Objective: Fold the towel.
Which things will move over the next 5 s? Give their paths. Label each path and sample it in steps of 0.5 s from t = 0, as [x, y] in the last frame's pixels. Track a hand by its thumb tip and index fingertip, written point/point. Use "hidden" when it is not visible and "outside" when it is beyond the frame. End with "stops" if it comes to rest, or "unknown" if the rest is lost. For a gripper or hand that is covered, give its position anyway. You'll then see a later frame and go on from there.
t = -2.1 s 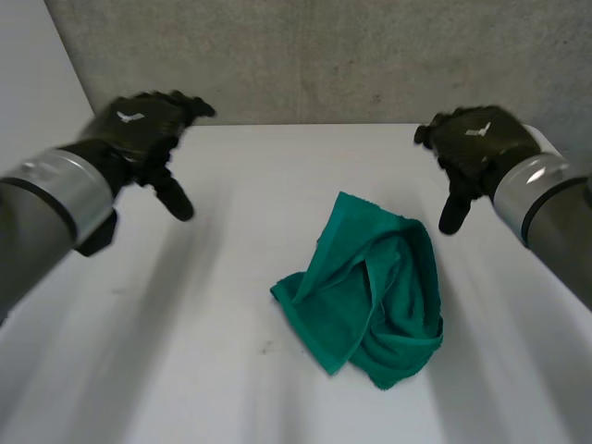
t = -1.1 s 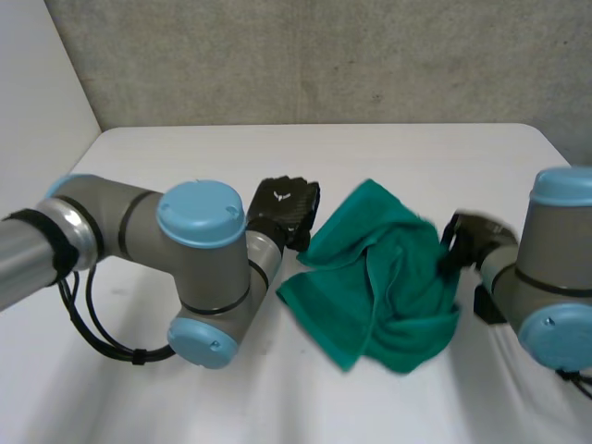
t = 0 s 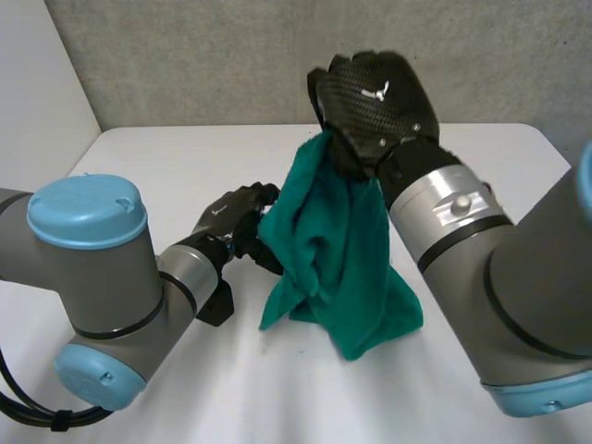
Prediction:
green towel: [339, 259] [308, 247] [278, 236] [290, 261] [303, 287] [316, 313] [296, 317] [291, 318] [336, 289] [336, 251] [322, 211]
left robot hand: [282, 272]/[278, 196] [218, 216]/[217, 157] [154, 161]/[156, 118] [167, 227]/[173, 180] [179, 294]/[190, 242] [192, 360]/[207, 303] [182, 252]/[197, 171] [199, 249]/[213, 172] [258, 279]/[274, 221] [240, 251]/[250, 214] [202, 208]/[204, 191]
right robot hand: [339, 165]/[324, 130] [365, 229]/[353, 173] [391, 293]/[382, 217] [393, 275]/[383, 216] [394, 256]/[383, 216] [396, 238]/[384, 215] [425, 286]/[408, 224] [415, 264]/[403, 226] [403, 179]/[388, 144] [400, 189]/[385, 159] [398, 227]/[386, 204]

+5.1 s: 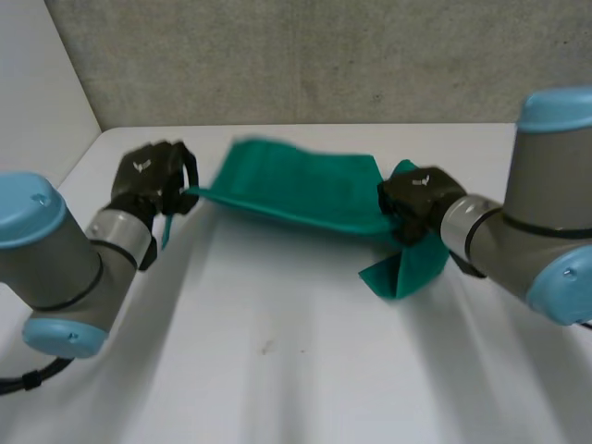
green towel: [319, 203] [328, 228] [322, 228] [325, 236] [326, 237] [324, 189] [321, 129] [319, 69] [319, 224] [319, 226] [333, 211]
left robot hand: [194, 199]/[194, 187] [175, 195]/[173, 183] [168, 197]/[166, 185] [169, 199]/[167, 187] [170, 201]/[168, 189] [157, 158]/[156, 144] [141, 105]/[141, 88] [125, 52]/[126, 31] [167, 239]/[170, 223] [164, 237]/[166, 220] [155, 241]/[158, 228]
right robot hand: [398, 235]/[386, 213] [401, 303]/[403, 243] [439, 256]/[435, 234] [414, 317]/[409, 270] [390, 327]/[386, 286] [426, 244]/[421, 210] [476, 142]/[469, 114] [525, 39]/[518, 19] [444, 276]/[434, 256] [447, 301]/[450, 262] [528, 228]/[517, 205]

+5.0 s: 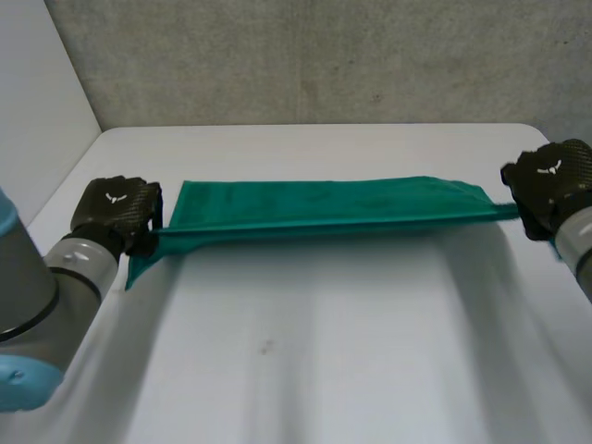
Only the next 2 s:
green towel: [333, 211] [335, 243] [316, 68] [304, 227] [305, 230]
left robot hand: [155, 241]/[158, 228] [162, 222]/[169, 205] [112, 92]/[112, 71] [140, 226]/[145, 201] [137, 236]/[142, 211]
right robot hand: [528, 228]/[517, 205] [498, 233]/[481, 209] [536, 84]/[530, 57] [467, 263]/[461, 243] [487, 279]/[483, 254]

